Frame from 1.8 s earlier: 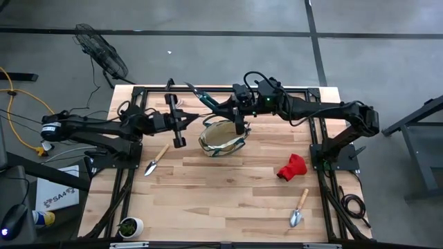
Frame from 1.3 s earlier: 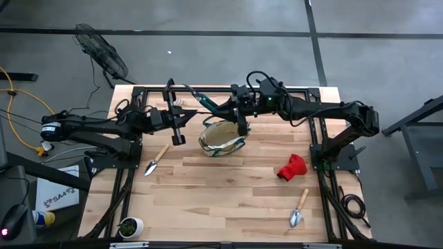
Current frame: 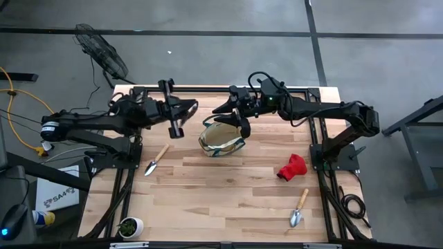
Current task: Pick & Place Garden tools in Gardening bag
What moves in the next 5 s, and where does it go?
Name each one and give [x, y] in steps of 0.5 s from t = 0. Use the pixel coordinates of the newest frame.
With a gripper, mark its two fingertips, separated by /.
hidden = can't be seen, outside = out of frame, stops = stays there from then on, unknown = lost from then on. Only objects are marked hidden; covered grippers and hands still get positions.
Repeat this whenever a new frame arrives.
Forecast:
green-handled pruning shears: [188, 113] [208, 113] [205, 122] [202, 130] [198, 133] [197, 132] [196, 127] [197, 123] [196, 127] [195, 132] [196, 132]
robot's left gripper: [195, 100]/[195, 100] [198, 100]/[198, 100] [194, 106]/[194, 106] [196, 117]/[196, 117] [194, 117]/[194, 117] [195, 117]/[195, 117] [195, 109]/[195, 109] [194, 106]/[194, 106] [196, 108]/[196, 108] [191, 114]/[191, 114] [196, 115]/[196, 115]
robot's right gripper: [215, 119]/[214, 113] [219, 128]/[217, 121] [238, 124]/[238, 117] [255, 128]/[255, 121] [257, 129]/[257, 122] stops

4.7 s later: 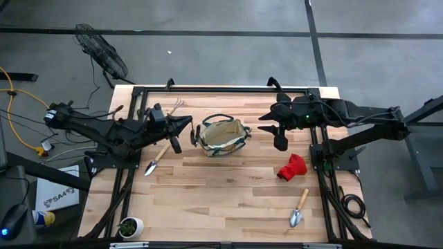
green-handled pruning shears: [195, 133] [197, 132] [200, 130] [203, 128] [204, 128] [204, 129] [205, 130] [206, 131] [205, 131] [203, 131] [201, 132]
robot's left gripper: [192, 116]/[192, 116] [196, 113]/[196, 113] [201, 114]/[201, 114] [204, 114]/[204, 114] [203, 112]/[203, 112] [206, 115]/[206, 115] [205, 116]/[205, 116] [208, 117]/[208, 117] [205, 116]/[205, 116] [196, 118]/[196, 118] [189, 118]/[189, 118]

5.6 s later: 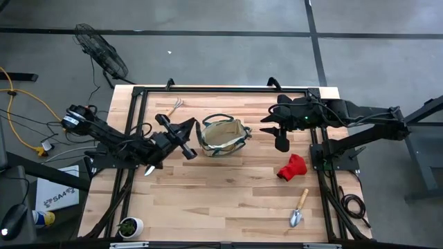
robot's left gripper: [195, 119]/[195, 119] [198, 118]/[198, 118] [199, 119]/[199, 119] [199, 118]/[199, 118] [201, 112]/[201, 112] [201, 113]/[201, 113] [200, 112]/[200, 112] [200, 113]/[200, 113] [200, 116]/[200, 116] [198, 121]/[198, 121] [196, 125]/[196, 125]

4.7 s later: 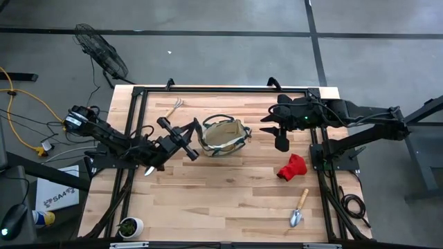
green-handled pruning shears: [199, 131] [198, 135] [198, 136] [198, 137] [199, 138] [200, 138] [202, 139] stops
robot's left gripper: [197, 122]/[197, 122] [194, 126]/[194, 126] [192, 126]/[192, 126] [193, 128]/[193, 128] [195, 129]/[195, 129] [198, 124]/[198, 124] [206, 129]/[206, 129] [211, 127]/[211, 127] [211, 130]/[211, 130] [215, 134]/[215, 134] [218, 130]/[218, 130]

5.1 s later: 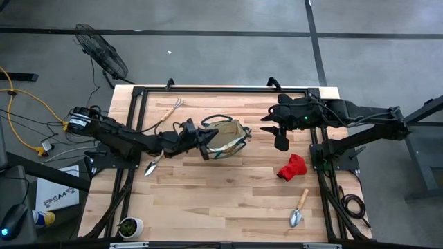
green-handled pruning shears: [204, 141] [204, 139] [203, 133] [202, 126] stops
robot's left gripper: [218, 130]/[218, 130] [220, 121]/[220, 121] [219, 112]/[219, 112] [216, 104]/[216, 104] [218, 108]/[218, 109] [215, 105]/[216, 114] [203, 113]/[206, 120] [196, 131]/[198, 133] [190, 130]/[191, 130] [187, 122]/[192, 128] [184, 123]/[190, 128]
robot's right gripper: [260, 128]/[261, 121] [260, 128]/[261, 121] [259, 126]/[260, 119] [256, 128]/[257, 121] [255, 128]/[256, 121] [255, 128]/[256, 121] [253, 136]/[253, 129] [247, 151]/[247, 144] [246, 149]/[245, 143] [241, 156]/[239, 147] [235, 149]/[234, 142]

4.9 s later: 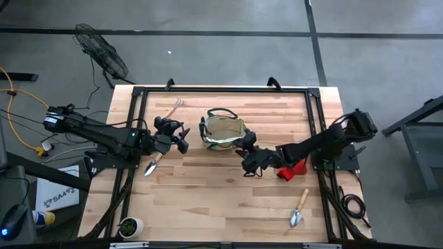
robot's left gripper: [184, 123]/[190, 128] [184, 123]/[190, 128] [184, 124]/[190, 129] [185, 125]/[190, 131] [185, 126]/[191, 132] [186, 128]/[191, 134] [186, 128]/[191, 134] [183, 126]/[188, 131] [170, 112]/[177, 115] [163, 110]/[170, 112] [161, 113]/[167, 116]
robot's right gripper: [235, 151]/[234, 144] [235, 145]/[234, 139] [234, 144]/[234, 143] [234, 133]/[234, 132] [233, 131]/[233, 130] [231, 131]/[232, 130] [234, 125]/[238, 120] [243, 119]/[247, 113] [254, 113]/[258, 107] [256, 115]/[259, 109] [256, 116]/[259, 111]

